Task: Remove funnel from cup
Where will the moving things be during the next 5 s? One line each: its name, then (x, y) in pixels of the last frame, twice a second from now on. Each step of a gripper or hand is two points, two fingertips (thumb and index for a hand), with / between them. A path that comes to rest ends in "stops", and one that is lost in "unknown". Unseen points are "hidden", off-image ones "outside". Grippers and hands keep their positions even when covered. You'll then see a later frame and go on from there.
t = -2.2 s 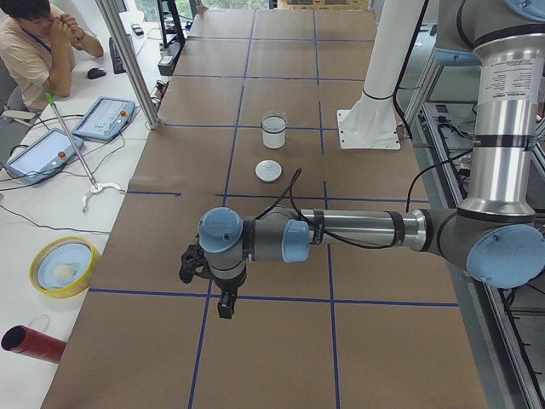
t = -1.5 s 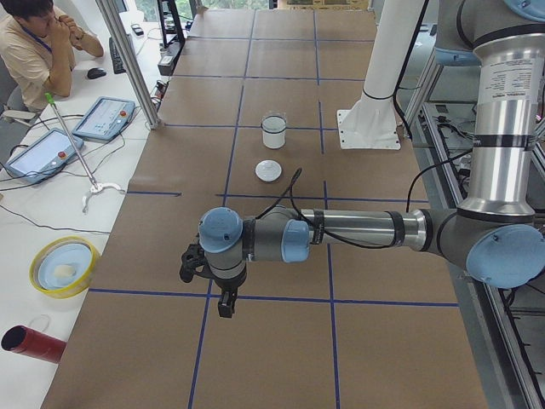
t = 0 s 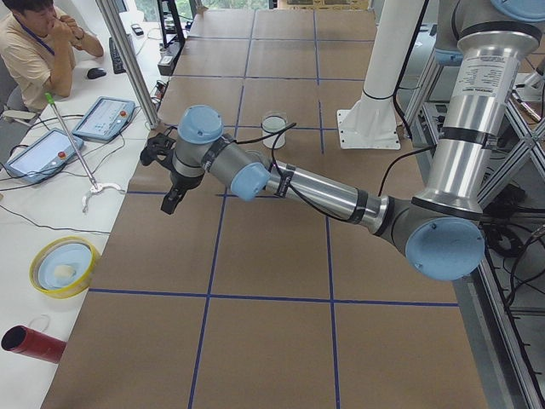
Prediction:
clear glass funnel: (274, 122) (274, 122) (274, 122) (274, 122) (274, 122) (274, 122) (274, 122) (274, 122) (274, 122) (277, 112) (278, 102)
robot's left gripper: (171, 212)/(188, 188) (205, 162)/(214, 141) (240, 136)/(240, 117) (262, 118)/(257, 103) (268, 114)/(264, 103) (274, 118)/(270, 109) (274, 116)/(271, 109) (273, 116)/(271, 109) (273, 116)/(271, 110) (273, 110)/(273, 109) (277, 92)/(277, 92)

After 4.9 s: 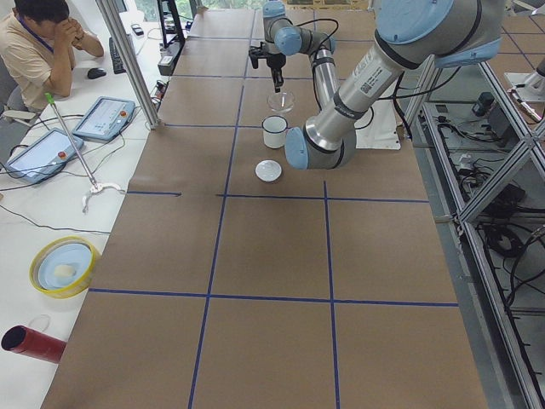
clear glass funnel: (280, 102) (259, 96) (232, 97) (208, 118) (188, 146) (191, 156) (195, 162) stops
hand on the left: (63, 21)/(73, 22) (62, 20)/(71, 21) (58, 17)/(65, 19) (57, 17)/(64, 20) (59, 19)/(66, 21) (59, 19)/(66, 22) (56, 18)/(63, 21) (52, 19)/(59, 22) (48, 21)/(54, 24) (35, 23)/(34, 21) (34, 24)/(32, 21)
hand on the right: (70, 22)/(67, 20) (69, 21)/(65, 18) (65, 19)/(62, 16) (65, 18)/(61, 14) (67, 18)/(64, 14) (67, 18)/(63, 15) (65, 17)/(61, 15) (72, 37)/(75, 35) (81, 59)/(91, 58) (88, 74)/(101, 78) (83, 72)/(94, 77)
robot's left gripper: (277, 94)/(277, 94) (257, 83)/(257, 83) (223, 85)/(223, 84) (192, 104)/(191, 104) (180, 136)/(180, 135) (184, 149)/(184, 148) (187, 154)/(187, 153) (190, 152)/(187, 149) (201, 137)/(188, 121) (226, 137)/(219, 120) (244, 126)/(243, 108)

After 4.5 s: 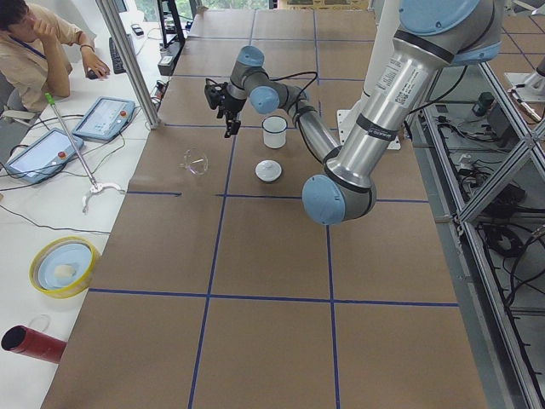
round white lid: (268, 170) (268, 170) (268, 170) (268, 170) (268, 170) (268, 170) (268, 170) (268, 170) (269, 164) (270, 149) (271, 133)
black computer mouse: (96, 73) (105, 75) (114, 77) (122, 78) stops
hand on the left: (35, 23)/(33, 20) (34, 24)/(32, 21) (34, 24)/(31, 21) (34, 25)/(31, 21) (38, 24)/(37, 20) (43, 23)/(44, 18) (49, 25)/(51, 21) (46, 27)/(44, 20) (42, 29)/(38, 21) (41, 32)/(36, 25) (40, 34)/(34, 28)
hand on the right: (88, 74)/(101, 78) (82, 72)/(93, 77) (77, 70)/(86, 75) (71, 67)/(77, 72) (61, 56)/(62, 57) (51, 45)/(48, 42) (52, 45)/(48, 41) (58, 67)/(51, 67) (61, 82)/(51, 85) stops
robot's left gripper: (226, 137)/(220, 120) (245, 126)/(243, 108) (255, 136)/(254, 119) (266, 159)/(264, 143) (268, 167)/(268, 152) (268, 170)/(268, 155) (268, 172)/(268, 158) (267, 172)/(268, 159) (267, 168)/(268, 161) (267, 159)/(267, 154) (271, 135)/(271, 129)

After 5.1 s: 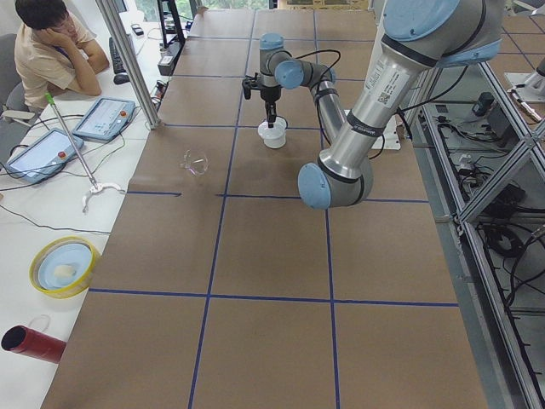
robot's left gripper: (271, 130)/(270, 125) (266, 117)/(265, 112) (272, 118)/(270, 114) (274, 118)/(272, 114) (274, 119)/(273, 114) (276, 120)/(274, 116) (276, 120)/(274, 115) (275, 120)/(272, 108) (256, 124)/(258, 109) (214, 172)/(224, 154) (210, 259)/(221, 233)

